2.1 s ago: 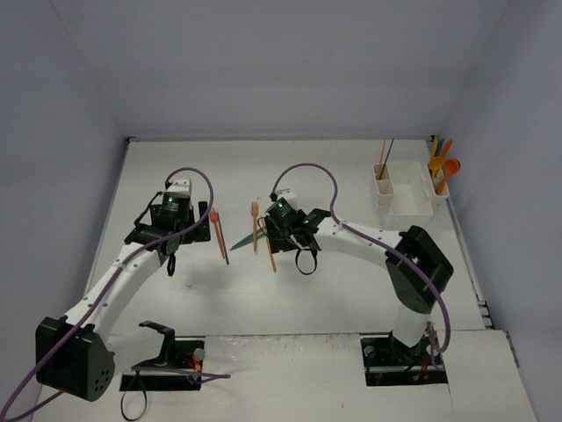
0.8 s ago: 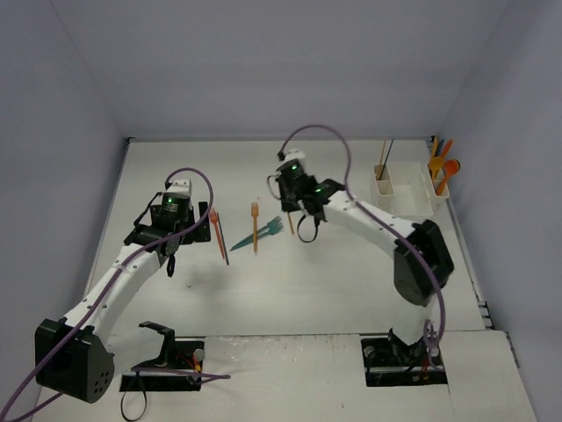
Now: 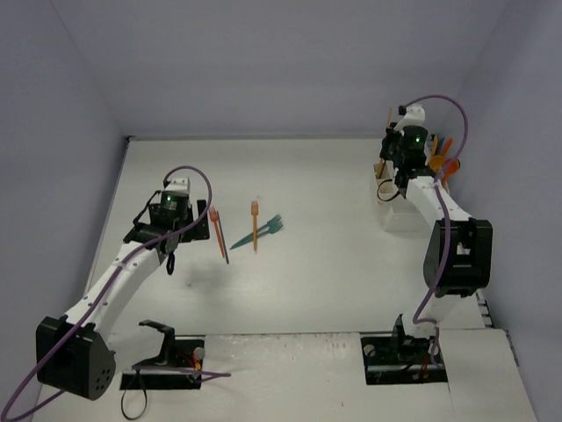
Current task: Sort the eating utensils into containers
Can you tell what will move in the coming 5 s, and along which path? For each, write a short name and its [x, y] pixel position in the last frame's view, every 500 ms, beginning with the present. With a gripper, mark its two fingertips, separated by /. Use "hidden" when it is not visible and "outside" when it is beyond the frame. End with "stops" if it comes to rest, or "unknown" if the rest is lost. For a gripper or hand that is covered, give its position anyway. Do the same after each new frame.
orange chopstick: [385, 138] [379, 156] [378, 156] [378, 156] [378, 156] [378, 156] [378, 156] [378, 156] hidden hidden hidden
dark blue chopstick: [223, 238] [223, 238] [223, 238] [223, 238] [223, 238] hidden hidden hidden hidden [286, 180] [291, 180]
robot's left gripper: [173, 232]/[202, 230] [172, 230]/[201, 227] [190, 240]/[216, 235] [219, 248]/[229, 245] [228, 248]/[233, 247] [227, 259]/[232, 258] [231, 260]/[231, 259] [230, 252]/[230, 252] [254, 213]/[255, 213] [274, 215]/[274, 215] [277, 218]/[277, 218]
robot's right gripper: [384, 143]/[384, 143] [379, 158]/[384, 158] [394, 138]/[406, 139] [381, 181]/[393, 182] [370, 194]/[383, 194] [369, 198]/[382, 198] [368, 200]/[382, 200] [355, 198]/[368, 197] [315, 178]/[325, 175] [280, 182]/[289, 177] [282, 178]/[282, 178]

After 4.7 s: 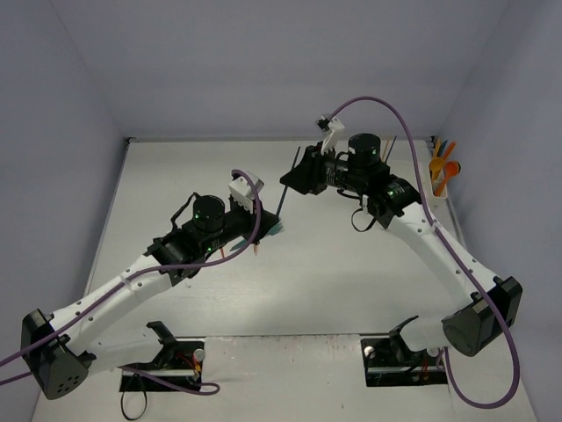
dark blue chopstick: [288, 182] [293, 179] [373, 145] [390, 150] [384, 156] [381, 156] [381, 156] [381, 156] [381, 156] hidden [381, 156]
light orange fork: [255, 228] [255, 228] [255, 228] [255, 228] [255, 228] [255, 228] [255, 227] [254, 225] [251, 222] [282, 199] [293, 205]
robot's left gripper: [276, 217]/[276, 217] [269, 215]/[283, 224] [220, 223]/[243, 224] [215, 241]/[237, 242] [217, 245]/[239, 246] [223, 240]/[245, 240] [236, 234]/[251, 234] [245, 224]/[257, 223] [252, 220]/[252, 220] [286, 194]/[286, 194] [296, 203]/[296, 203]
robot's right gripper: [281, 179]/[285, 178] [289, 172]/[289, 172] [372, 136]/[372, 136] [395, 133]/[395, 133] [387, 141]/[387, 141] [388, 140]/[399, 141] [403, 141]/[418, 144] [394, 179]/[408, 182] [385, 183]/[399, 185] [323, 177]/[335, 175] [303, 182]/[314, 180]

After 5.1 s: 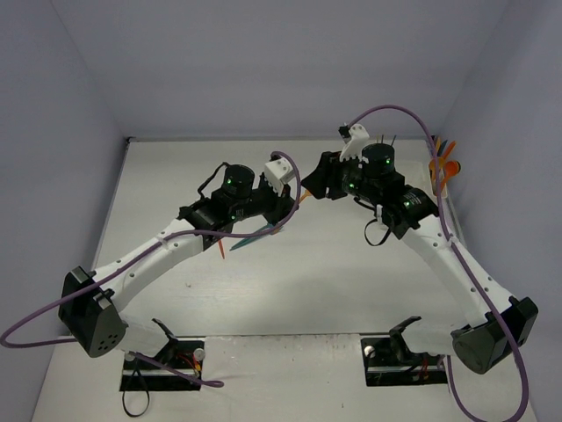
light orange fork: [294, 207] [297, 211] [300, 210] [342, 198] [383, 185] hidden hidden hidden [390, 191] hidden hidden
red-orange fork: [218, 232] [218, 232] [218, 232] hidden hidden hidden [218, 232] [218, 232] [219, 231] [221, 224] [242, 211]
robot's left gripper: [297, 205]/[297, 205] [297, 211]/[297, 211] [299, 211]/[300, 211] [268, 205]/[286, 216] [227, 234]/[248, 239] [220, 238]/[241, 242] [211, 240]/[233, 240] [201, 244]/[223, 240] [212, 234]/[221, 231] [217, 229]/[217, 229] [255, 195]/[255, 195]
robot's right gripper: [303, 182]/[313, 180] [304, 190]/[310, 188] [311, 192]/[311, 192] [360, 172]/[360, 172] [419, 153]/[419, 153] [405, 153]/[405, 153] [395, 171]/[399, 172] [404, 158]/[420, 162] [408, 176]/[425, 180] [391, 185]/[409, 187] [324, 182]/[337, 178]

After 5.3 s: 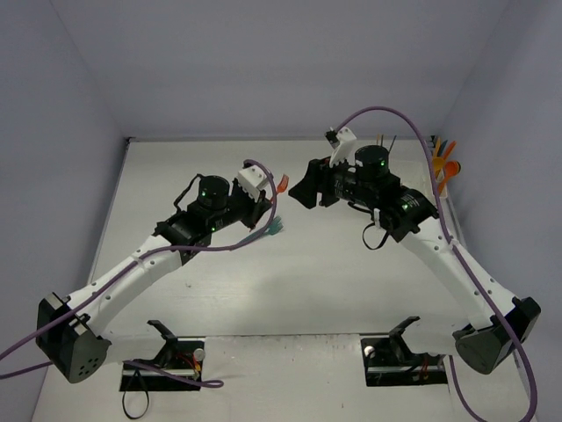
red-orange fork: [270, 202] [276, 210] [280, 210] [311, 192] hidden hidden hidden hidden [386, 188] stops
robot's left gripper: [270, 203]/[270, 203] [278, 209]/[278, 209] [278, 211]/[279, 211] [253, 196]/[275, 212] [212, 222]/[238, 226] [206, 224]/[233, 227] [206, 228]/[232, 231] [212, 232]/[238, 236] [222, 233]/[245, 240] [247, 232]/[258, 238] [259, 238]/[267, 243]
robot's right gripper: [291, 191]/[304, 185] [289, 188]/[297, 185] [294, 186]/[294, 186] [328, 171]/[328, 171] [423, 151]/[423, 151] [413, 150]/[413, 150] [400, 162]/[403, 162] [402, 165]/[402, 165] [402, 165]/[406, 166] [398, 172]/[406, 172] [391, 186]/[399, 186]

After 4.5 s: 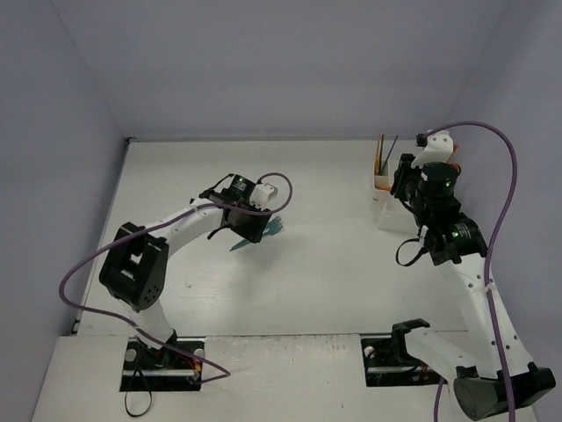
teal fork: [258, 237] [258, 237] [257, 236] [257, 236] [263, 242] [275, 221] [291, 214] [295, 217] [295, 217] [331, 197] [390, 176]
robot's left gripper: [249, 233]/[258, 239] [260, 238]/[267, 243] [259, 236]/[266, 241] [260, 234]/[267, 239] [266, 241]/[268, 242] [278, 219]/[279, 219] [295, 212]/[295, 212] [299, 214]/[299, 215] [299, 216]/[300, 216] [270, 203]/[289, 219] [217, 223]/[240, 232]
robot's right gripper: [398, 172]/[405, 173] [391, 186]/[399, 187] [388, 188]/[396, 188] [385, 191]/[393, 192] [383, 194]/[391, 194] [357, 195]/[369, 195] [319, 193]/[332, 192] [310, 197]/[320, 196] [314, 196]/[314, 196] [356, 177]/[356, 177] [411, 152]/[411, 152]

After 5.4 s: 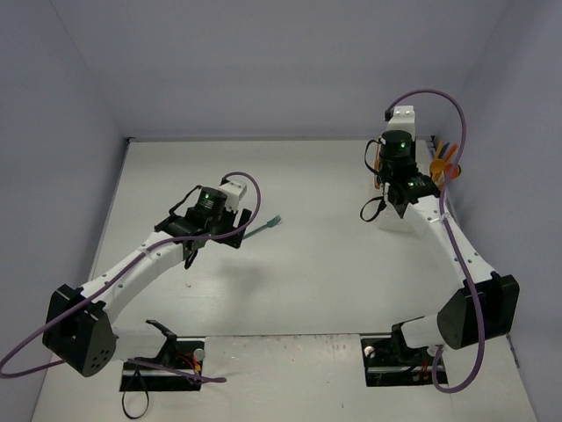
teal fork: [256, 230] [256, 230] [256, 230] [256, 230] [256, 230] [269, 221] [294, 213] [308, 211] [315, 208] [366, 180] hidden
robot's left gripper: [217, 225]/[239, 234] [219, 225]/[241, 235] [226, 227]/[247, 238] [249, 220]/[263, 230] [257, 231]/[262, 235] [266, 233]/[266, 233] [303, 204]/[303, 205] [309, 212]/[309, 212] [305, 211]/[308, 215] [218, 197]/[246, 203] [149, 219]/[185, 217]
robot's right gripper: [404, 154]/[404, 154] [396, 170]/[397, 170] [400, 152]/[416, 153] [406, 171]/[425, 174] [398, 188]/[415, 190] [367, 189]/[384, 189] [325, 189]/[340, 186] [325, 189]/[334, 188] [325, 190]/[325, 190] [384, 148]/[384, 148] [407, 142]/[407, 142]

